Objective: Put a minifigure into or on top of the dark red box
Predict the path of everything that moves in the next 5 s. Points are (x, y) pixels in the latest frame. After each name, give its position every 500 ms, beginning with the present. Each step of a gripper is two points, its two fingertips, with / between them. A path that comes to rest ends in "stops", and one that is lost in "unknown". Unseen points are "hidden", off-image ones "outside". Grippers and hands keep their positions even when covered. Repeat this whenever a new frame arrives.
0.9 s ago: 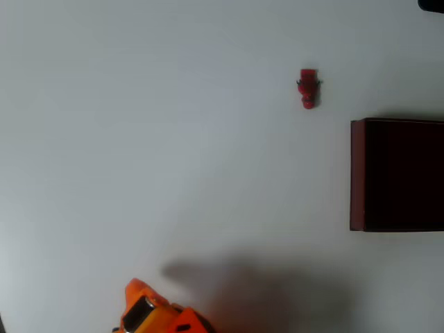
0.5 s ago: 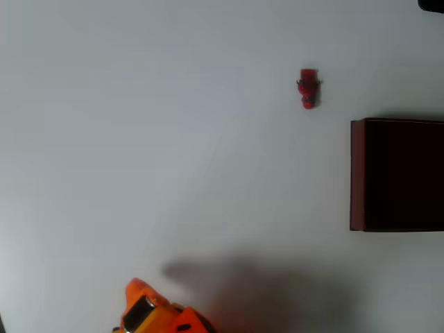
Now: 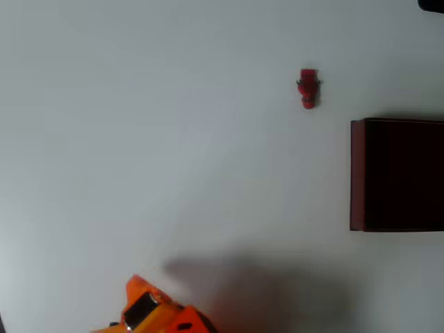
gripper: (138, 280)/(138, 280) (142, 253)/(142, 253) (211, 213)/(219, 208) (244, 184)/(264, 179) (261, 129)/(286, 127) (285, 114)/(310, 114) (296, 102)/(323, 103) (298, 101)/(324, 102) (297, 102)/(322, 103) (299, 100)/(318, 101) (299, 101)/(310, 101)

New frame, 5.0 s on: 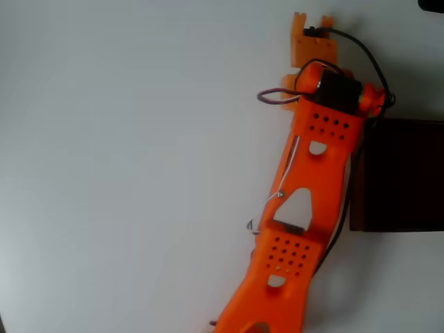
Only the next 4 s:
gripper: (299, 101)/(310, 101) (298, 100)/(305, 100) (309, 103)/(316, 103) (381, 139)/(389, 140) (418, 199)/(426, 200) (411, 192)/(426, 192) (316, 143)/(325, 136) (88, 248)/(88, 248) (81, 306)/(81, 306)

